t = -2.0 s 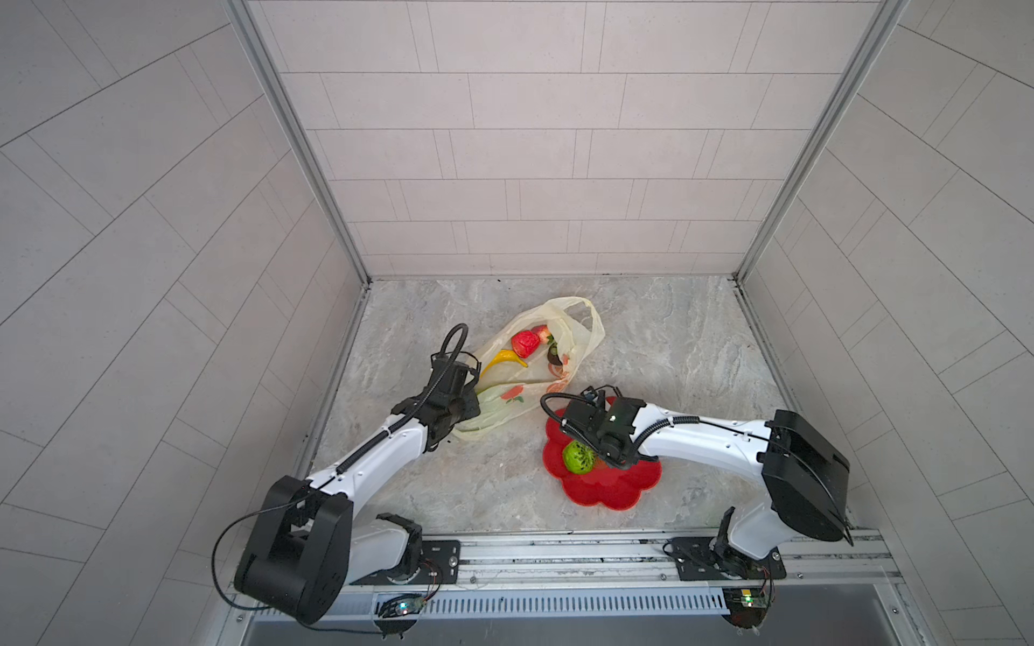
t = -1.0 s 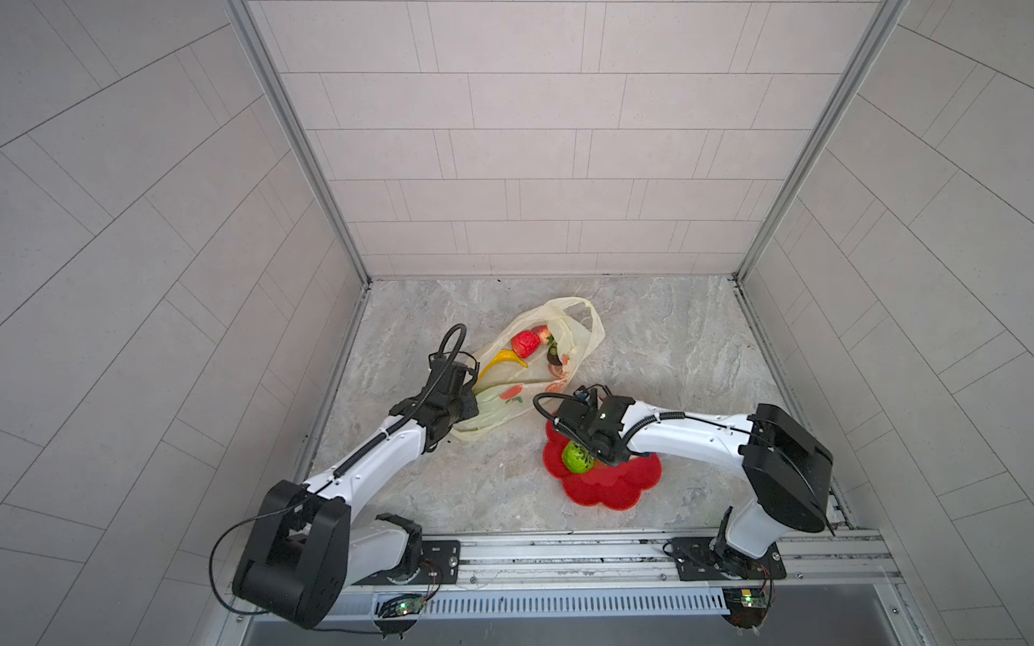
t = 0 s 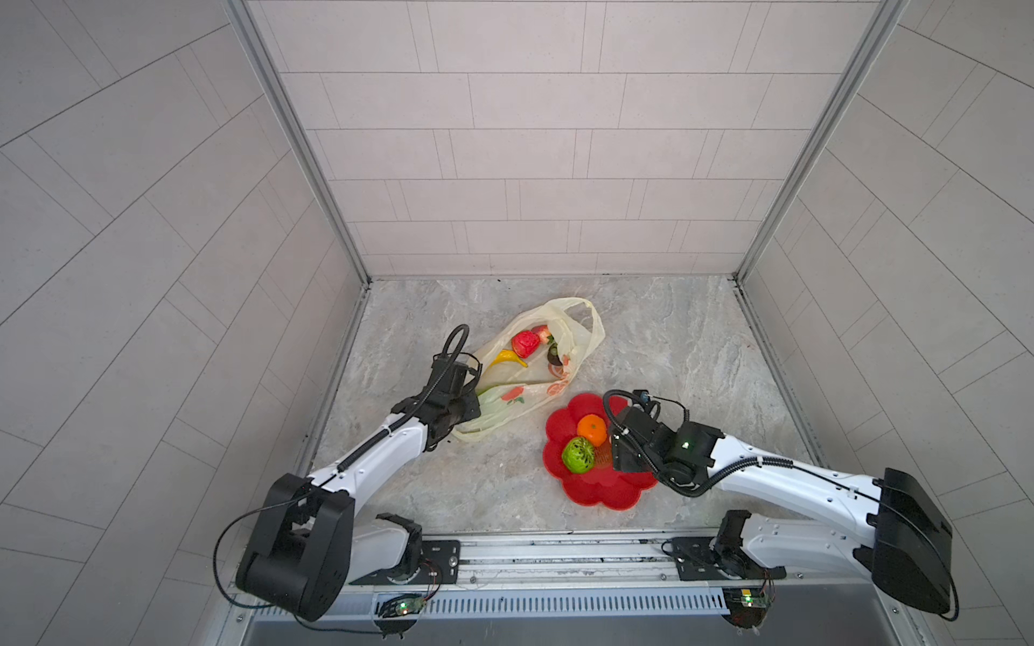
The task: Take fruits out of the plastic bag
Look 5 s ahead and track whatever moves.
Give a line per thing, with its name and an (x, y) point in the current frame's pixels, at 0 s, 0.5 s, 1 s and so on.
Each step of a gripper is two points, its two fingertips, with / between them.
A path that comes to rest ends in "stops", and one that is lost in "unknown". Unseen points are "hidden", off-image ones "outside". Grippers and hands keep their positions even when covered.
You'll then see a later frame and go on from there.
left gripper: (475, 397)/(480, 401) (475, 397)/(480, 401) (476, 397)/(481, 401) (494, 401)/(499, 404) stops
right gripper: (616, 464)/(620, 439) (606, 459)/(612, 435) (606, 446)/(612, 425) (556, 396)/(564, 380) (536, 368)/(549, 359) (548, 359)/(565, 354) (549, 357)/(569, 352) (549, 357)/(569, 352) (549, 357)/(568, 352) (546, 359)/(565, 353) (557, 378)/(572, 368)

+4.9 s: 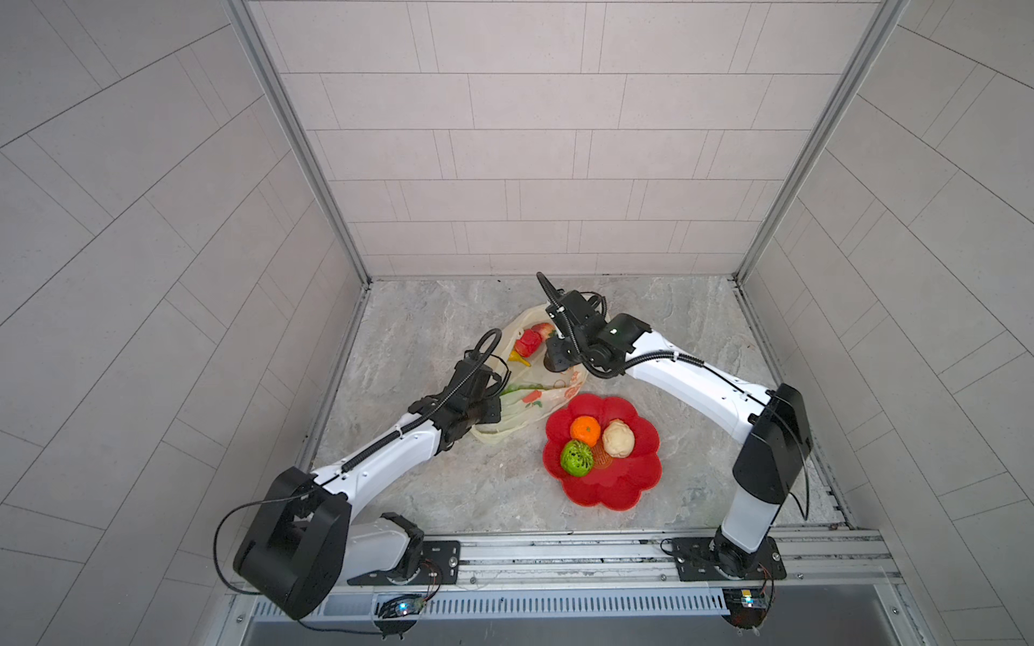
dark mangosteen: (554, 362) (596, 417) hidden hidden hidden hidden (609, 462) stops
right gripper: (548, 367)/(564, 357) (593, 425)/(606, 410) (596, 444)/(609, 428) (599, 463)/(612, 446) (599, 471)/(612, 453) (595, 460)/(608, 443) (590, 450)/(603, 434) (568, 420)/(581, 404) (534, 377)/(548, 362) (517, 352)/(534, 341) (515, 349)/(532, 339)

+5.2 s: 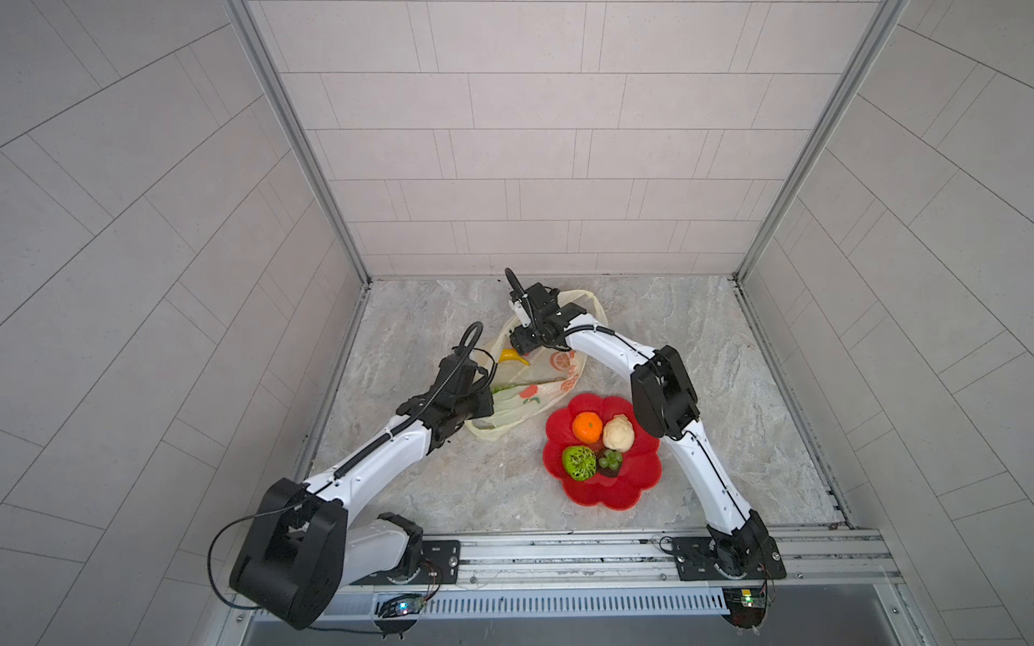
right gripper: (515, 350)/(532, 339) (515, 352)/(532, 341) (528, 363)/(544, 351) (570, 397)/(584, 381) (609, 455)/(622, 437) (616, 467)/(629, 448) (622, 478)/(637, 459) (625, 477)/(638, 457) (628, 476)/(640, 455) (628, 475)/(640, 454) (617, 465)/(630, 445)

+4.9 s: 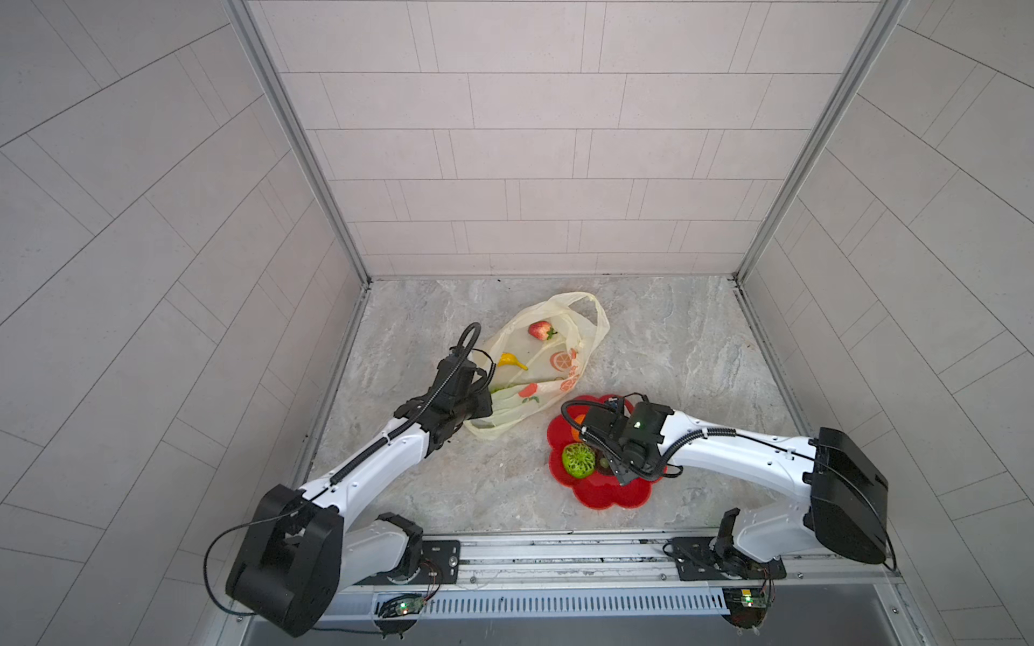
strawberry: (541, 329) (541, 329) hidden hidden hidden hidden hidden (532, 326) (529, 328) (536, 338) (577, 373)
right gripper: (625, 475)/(638, 454) (583, 428)/(596, 412) (530, 370)/(541, 355) (523, 339)/(540, 331) (521, 329)/(538, 323) (524, 331)/(540, 325) (523, 330)/(539, 325) (523, 329)/(538, 323) (526, 332)/(537, 322) (534, 344)/(542, 330) (576, 381)/(583, 365)

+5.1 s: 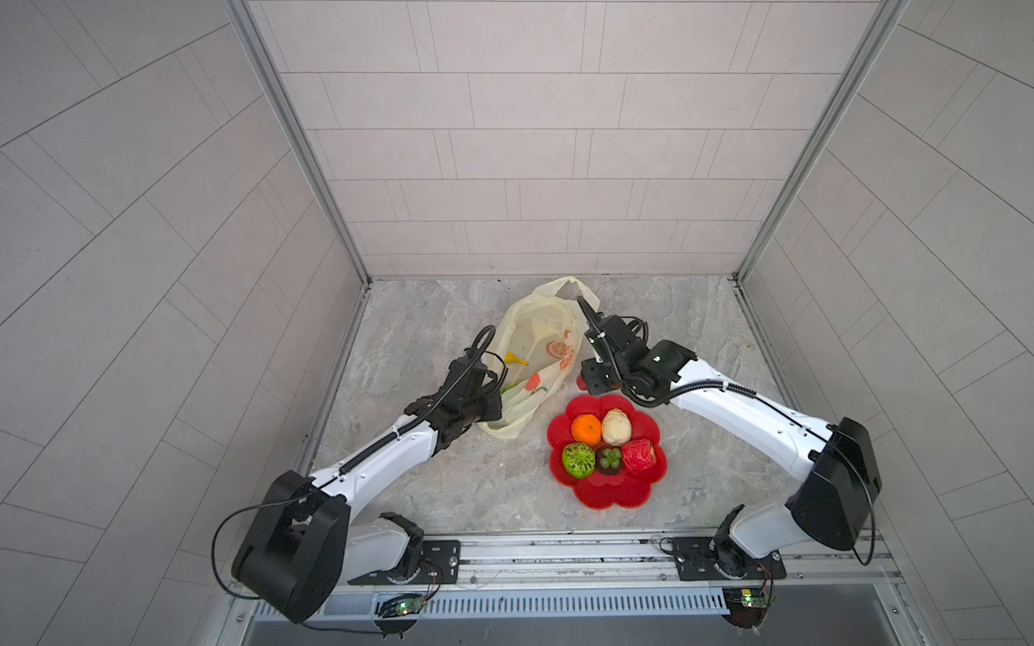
strawberry: (586, 381) hidden hidden hidden hidden hidden hidden (603, 446) stops
right gripper: (586, 389)/(593, 373) (606, 444)/(616, 430) (604, 456)/(614, 441) (600, 464)/(610, 447) (593, 464)/(604, 447) (593, 464)/(606, 446) (565, 433)/(578, 417) (520, 390)/(531, 377) (525, 400)/(536, 388) (530, 399)/(542, 387) (526, 381)/(540, 371)

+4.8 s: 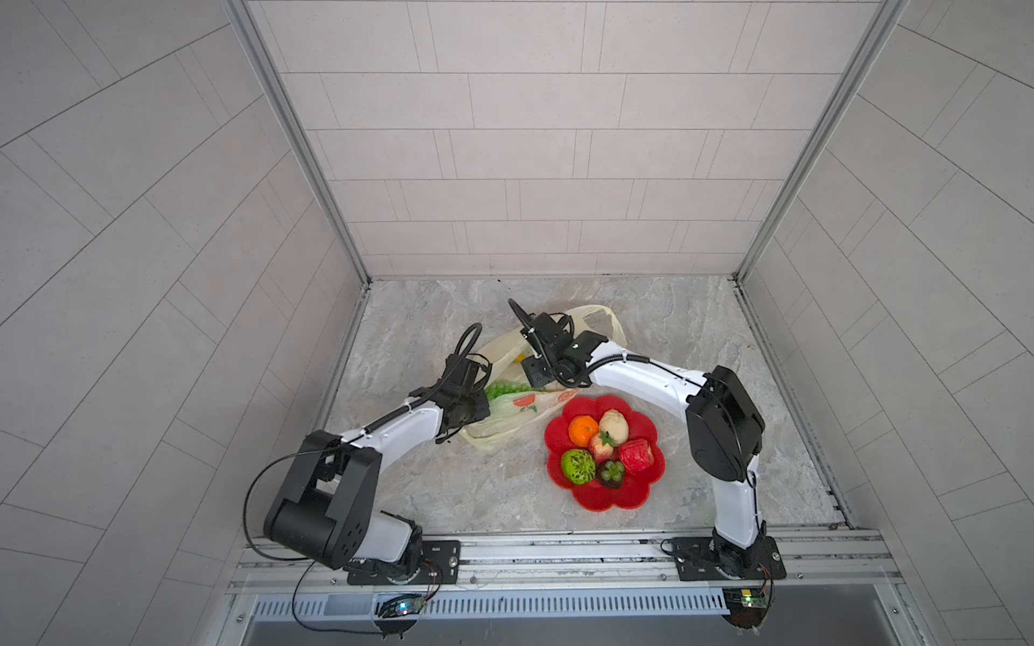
yellow banana: (511, 363) hidden hidden hidden hidden hidden (515, 368) (539, 367) (567, 378) (575, 399) (572, 412)
right gripper: (530, 386)/(543, 375) (520, 373)/(535, 367) (521, 369)/(535, 365) (522, 367)/(535, 363) (523, 367)/(533, 363) (532, 367)/(539, 362) (548, 370)/(552, 360) (571, 370)/(576, 359) (603, 383)/(607, 371) (611, 402)/(614, 391) (606, 410)/(609, 399)

